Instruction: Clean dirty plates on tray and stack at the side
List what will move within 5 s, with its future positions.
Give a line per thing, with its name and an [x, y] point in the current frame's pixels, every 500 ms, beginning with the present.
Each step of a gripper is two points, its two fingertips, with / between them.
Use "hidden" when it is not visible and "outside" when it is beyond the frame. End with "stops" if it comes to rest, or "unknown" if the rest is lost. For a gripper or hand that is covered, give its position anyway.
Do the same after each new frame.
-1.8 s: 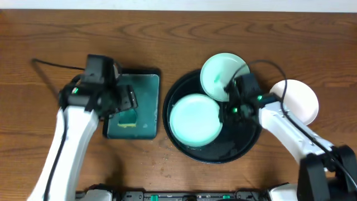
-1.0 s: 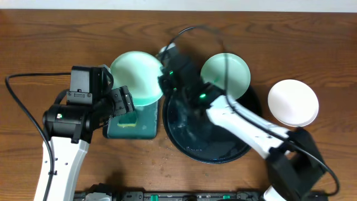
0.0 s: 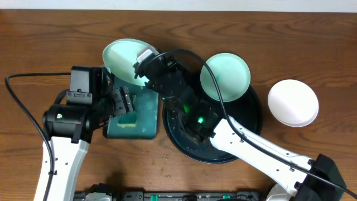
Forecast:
mint green plate: [130, 63] [132, 61] [135, 60] [136, 60] [136, 60] [136, 60] [195, 59] [258, 64] [294, 91] [293, 103] [293, 103]
robot's right gripper: [158, 51]/[158, 51] [158, 50]/[158, 50] [159, 49]/[159, 49] [163, 48]/[163, 48] [158, 52]/[158, 52] [159, 51]/[159, 51] [200, 56]/[200, 56] [289, 78]/[289, 78] [319, 115]/[321, 118] [275, 65]/[286, 71] [244, 72]/[259, 72]

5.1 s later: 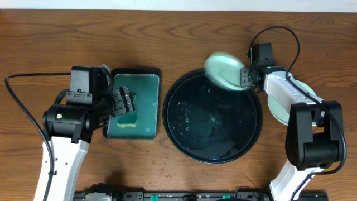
mint green plate: [228, 71] [234, 60] [226, 68] [217, 76] [216, 94] [216, 106] stops
green and yellow sponge: [128, 111] [128, 111] [128, 111] [128, 111] [128, 111] [128, 111] [128, 111] [127, 110] [127, 107] [126, 104] [167, 93]
robot's left gripper: [107, 103]/[131, 97] [107, 103]/[131, 97] [107, 103]/[131, 97] [107, 103]/[131, 97] [107, 103]/[131, 97] [107, 103]/[131, 96] [114, 105]/[130, 101] [127, 110]/[128, 110] [122, 101]/[123, 101] [125, 101]/[126, 101] [164, 90]/[165, 90]
robot's right gripper: [248, 76]/[255, 76] [248, 75]/[248, 75] [239, 69]/[253, 76] [235, 90]/[235, 90] [241, 101]/[241, 101] [236, 98]/[242, 98] [235, 94]/[242, 94] [230, 98]/[236, 97] [243, 94]/[255, 95] [237, 98]/[250, 99] [236, 109]/[236, 109]

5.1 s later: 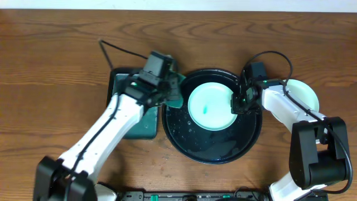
mint green plate: [213, 106] [213, 107] [210, 108] [208, 109] [206, 111] [203, 113] [199, 114] stops
green and yellow sponge: [176, 90] [204, 102] [197, 104] [203, 104] [203, 107] [196, 112] [188, 110] [190, 106] [201, 112] [189, 116] [145, 98]
round black tray: [212, 116] [212, 116] [210, 118] [209, 118] [208, 119] [208, 120] [206, 119] [204, 118] stops
robot's left gripper: [174, 88]/[175, 88] [212, 104]/[213, 103] [188, 106]/[189, 106] [206, 101]/[207, 101] [217, 113]/[218, 113] [204, 125]/[206, 126] [175, 106]/[176, 106] [199, 102]/[200, 102] [214, 117]/[215, 117] [194, 119]/[195, 119] [138, 92]/[139, 91]
robot's right gripper: [236, 110]/[236, 110] [235, 111]/[235, 111] [232, 112]/[232, 112] [230, 112]/[230, 112] [230, 112]/[230, 112] [225, 114]/[225, 114] stops

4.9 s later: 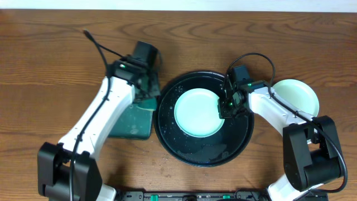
mint green plate: [199, 113] [199, 113] [199, 101] [163, 77] [130, 77] [129, 61] [129, 57] [128, 55] [129, 54] [130, 53] [143, 52]
green and yellow sponge: [148, 95] [132, 108] stops
robot's left gripper: [146, 92]/[148, 92] [124, 106]/[134, 103] [101, 100]/[125, 93] [94, 102]/[120, 93] stops
robot's right gripper: [223, 114]/[223, 114] [223, 112]/[223, 112] [223, 107]/[223, 107] [184, 61]/[184, 61] [151, 67]/[151, 67] [154, 51]/[154, 51] [152, 48]/[152, 48] [151, 46]/[151, 46] [150, 46]/[150, 46] [149, 45]/[149, 45] [149, 43]/[149, 43]

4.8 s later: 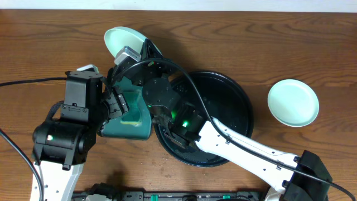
mint green plate: [133, 51] [159, 52] [184, 54] [210, 55] [269, 87] [293, 101] stops
robot's right gripper: [149, 43]/[149, 43] [149, 43]/[149, 43] [176, 55]/[176, 55] [249, 57]/[249, 57] [313, 110]/[313, 110] [297, 92]/[306, 102] [234, 107]/[255, 94] [235, 106]/[259, 85] [235, 129]/[261, 109] [241, 123]/[270, 109] [242, 122]/[271, 110]

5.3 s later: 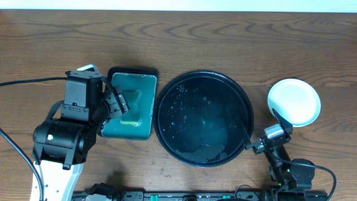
robot's left gripper: [95, 102]/[120, 93] [93, 92]/[119, 84] [90, 106]/[114, 102] [96, 115]/[119, 111] stops

